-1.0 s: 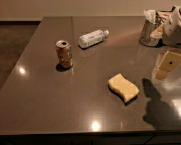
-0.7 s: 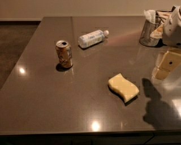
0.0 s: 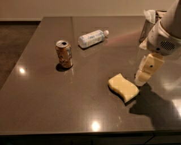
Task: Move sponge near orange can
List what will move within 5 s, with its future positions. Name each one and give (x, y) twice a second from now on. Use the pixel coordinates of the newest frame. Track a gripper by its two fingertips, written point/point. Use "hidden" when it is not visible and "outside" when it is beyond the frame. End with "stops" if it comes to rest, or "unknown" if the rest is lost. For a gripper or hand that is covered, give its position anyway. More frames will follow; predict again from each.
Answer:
yellow sponge: (123, 88) (123, 88) (123, 88) (123, 88) (123, 88) (123, 87) (122, 84) (114, 77) (104, 67) (98, 66) (91, 65)
robot gripper: (138, 85)/(137, 76) (125, 93)/(126, 81) (115, 102)/(119, 86) (115, 104)/(122, 84) (116, 105)/(124, 82) (117, 99)/(125, 83) (119, 92)/(123, 83) (111, 83)/(115, 76) (102, 73)/(105, 65) (96, 72)/(99, 64) (90, 71)/(93, 63)

